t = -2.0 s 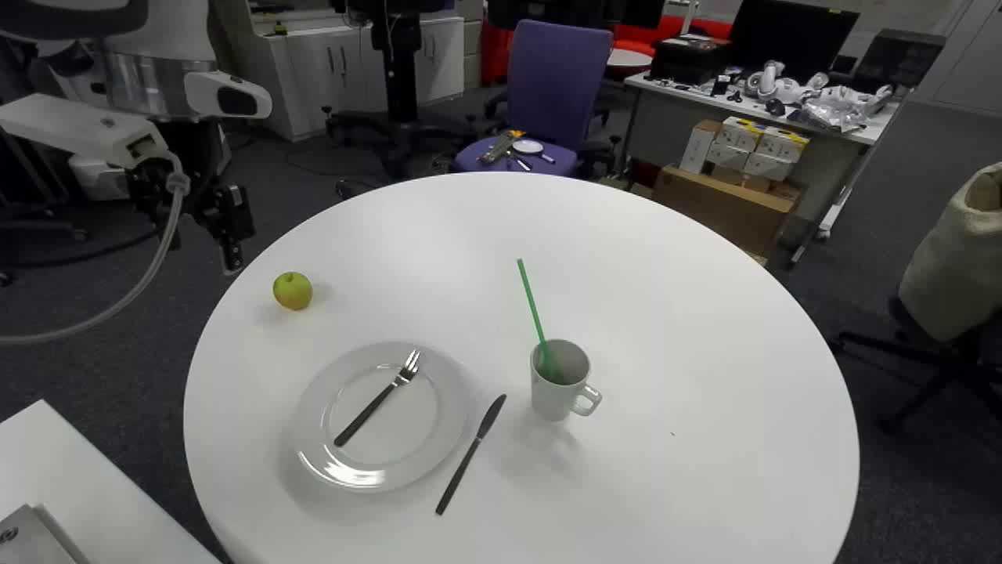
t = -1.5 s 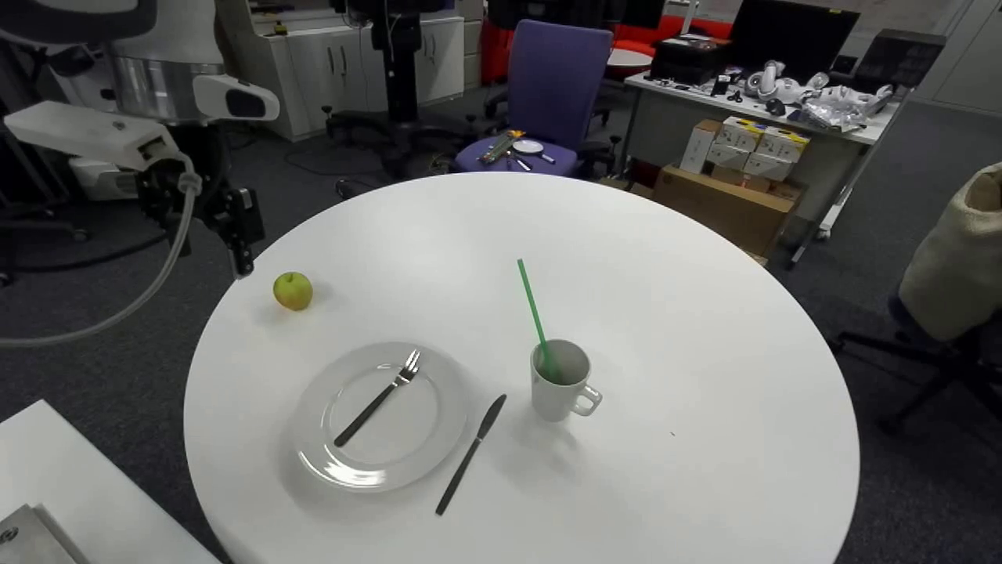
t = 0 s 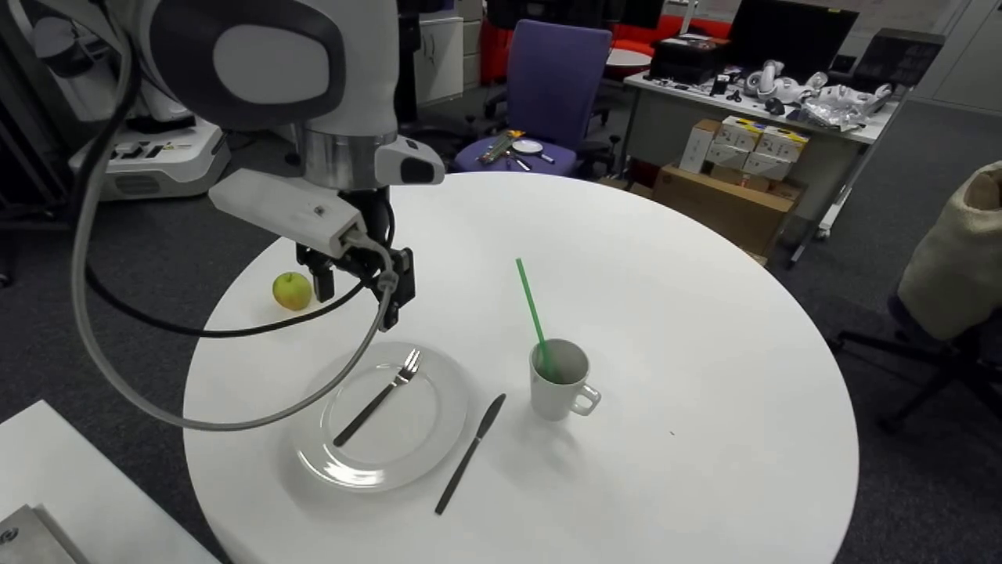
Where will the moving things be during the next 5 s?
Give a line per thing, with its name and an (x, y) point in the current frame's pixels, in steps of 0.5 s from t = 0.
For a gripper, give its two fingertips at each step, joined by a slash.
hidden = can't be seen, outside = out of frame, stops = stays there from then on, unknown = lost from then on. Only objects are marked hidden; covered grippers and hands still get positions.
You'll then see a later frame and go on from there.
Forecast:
gripper: (389, 328)/(331, 302) (388, 327)/(331, 302) (408, 360)/(356, 330) (446, 412)/(395, 375) (483, 453)/(429, 414) (485, 454)/(431, 416) (491, 471)/(437, 436) (505, 487)/(454, 453) (507, 495)/(481, 477) (502, 488)/(470, 467) (492, 482)/(468, 466)

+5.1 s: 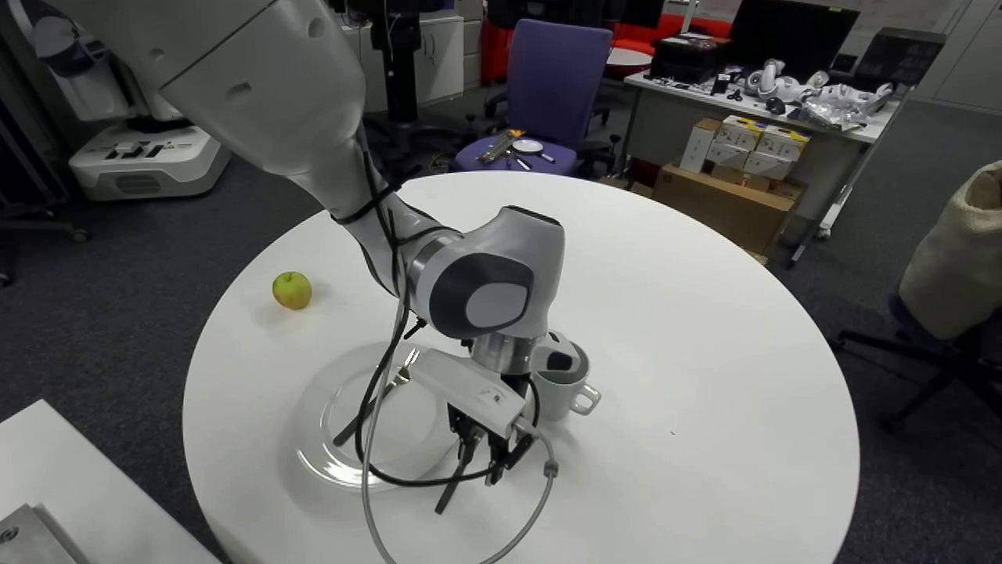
gripper: (492, 483)/(468, 466) (488, 486)/(462, 466) (489, 486)/(461, 465) (494, 490)/(460, 466) (493, 502)/(458, 480) (481, 512)/(450, 494) (473, 518)/(438, 497) (465, 518)/(433, 498) (464, 518)/(433, 498) (473, 512)/(442, 493) (470, 514)/(440, 494)

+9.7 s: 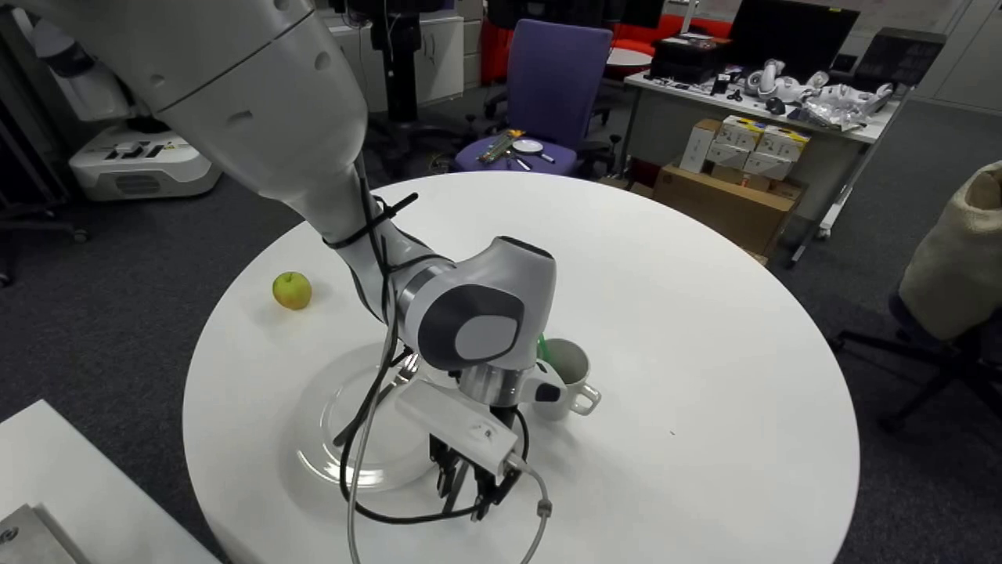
gripper: (478, 517)/(447, 496) (499, 530)/(468, 506) (505, 525)/(473, 501) (507, 520)/(471, 502) (504, 522)/(465, 510) (496, 516)/(455, 509) (494, 512)/(450, 506) (500, 498)/(460, 495) (508, 488)/(452, 483) (497, 484)/(454, 480) (491, 483)/(457, 479)

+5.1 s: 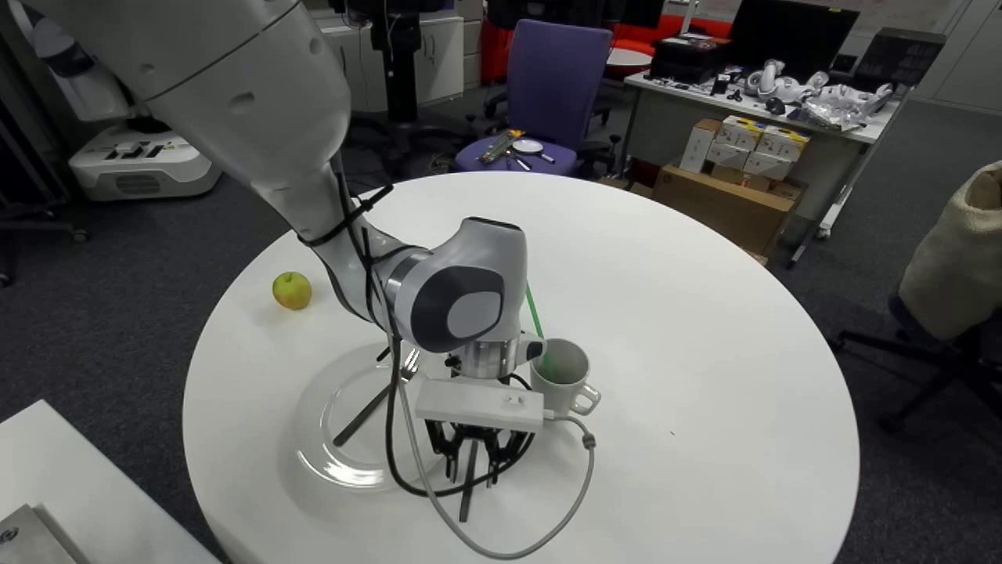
gripper: (490, 483)/(456, 479) (489, 483)/(457, 479) (488, 484)/(455, 480) (479, 488)/(463, 486) (478, 493)/(468, 491) (479, 494)/(471, 493) (479, 493)/(471, 492) (481, 491)/(473, 490) (485, 483)/(477, 482) (490, 476)/(482, 474) (486, 475)/(478, 473)

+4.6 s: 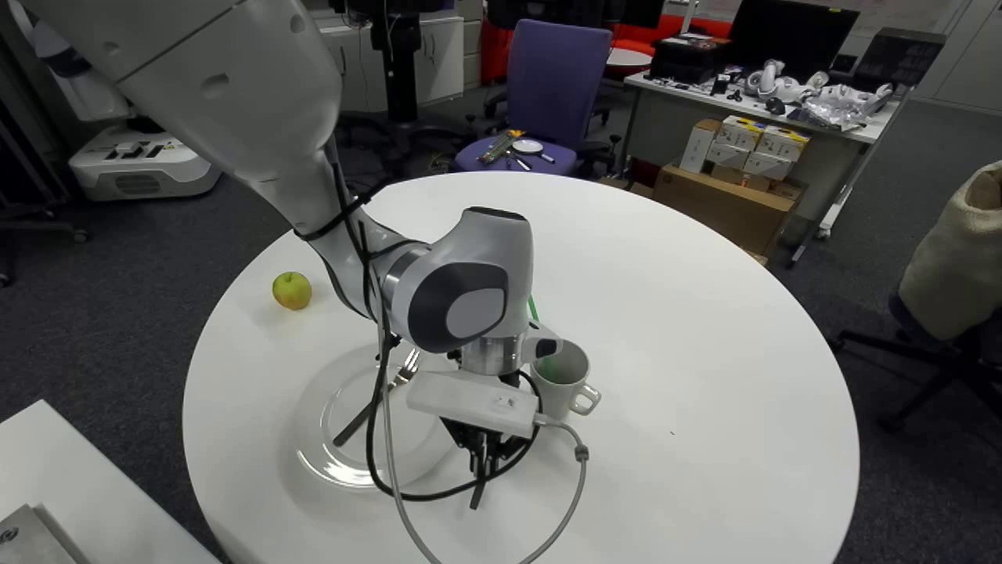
metal table knife: (484, 443) (483, 444) (483, 445) (477, 443) (463, 436) (441, 426) (424, 423) (413, 410) (402, 398) (401, 401) (398, 408)
gripper: (489, 477)/(482, 475) (485, 475)/(478, 473) (485, 479)/(477, 477) (477, 479)/(469, 476) (461, 471)/(453, 468) (433, 460)/(426, 457) (415, 457)/(408, 454) (397, 436)/(390, 433) (384, 427)/(378, 424) (381, 431)/(375, 427) (377, 435)/(371, 432)

